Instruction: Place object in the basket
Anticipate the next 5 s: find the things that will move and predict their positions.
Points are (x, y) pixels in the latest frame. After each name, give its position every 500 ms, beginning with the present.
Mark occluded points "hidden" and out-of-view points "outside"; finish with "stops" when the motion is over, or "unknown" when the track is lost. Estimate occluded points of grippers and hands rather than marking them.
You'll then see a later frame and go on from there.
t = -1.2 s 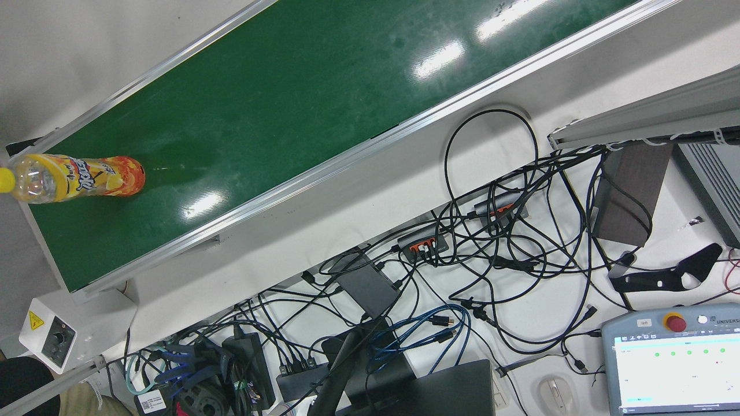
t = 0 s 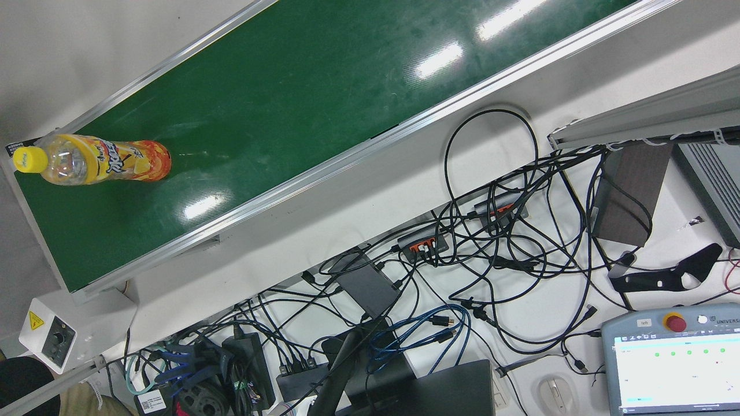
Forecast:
tea bottle with yellow cap: (94, 159) (105, 153) (117, 146) (128, 139) (141, 130) (154, 122) (167, 114) (180, 106) (193, 98) (207, 90) (221, 81)

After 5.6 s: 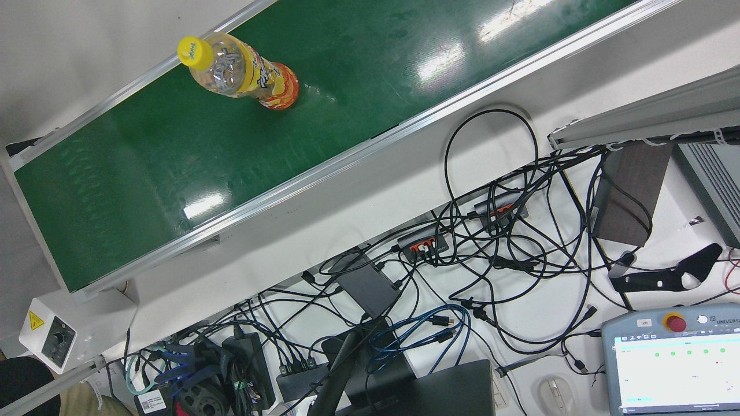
tea bottle with yellow cap: (239, 70) (255, 61) (271, 51) (288, 42) (305, 34) (323, 27) (341, 22) (360, 17) (378, 14) (396, 11) (414, 8)

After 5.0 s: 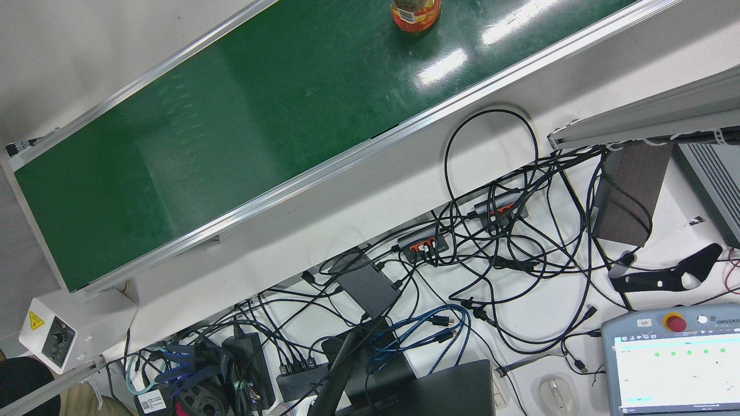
tea bottle with yellow cap: (414, 8) (430, 6) (445, 3) hidden hidden hidden hidden hidden hidden hidden hidden

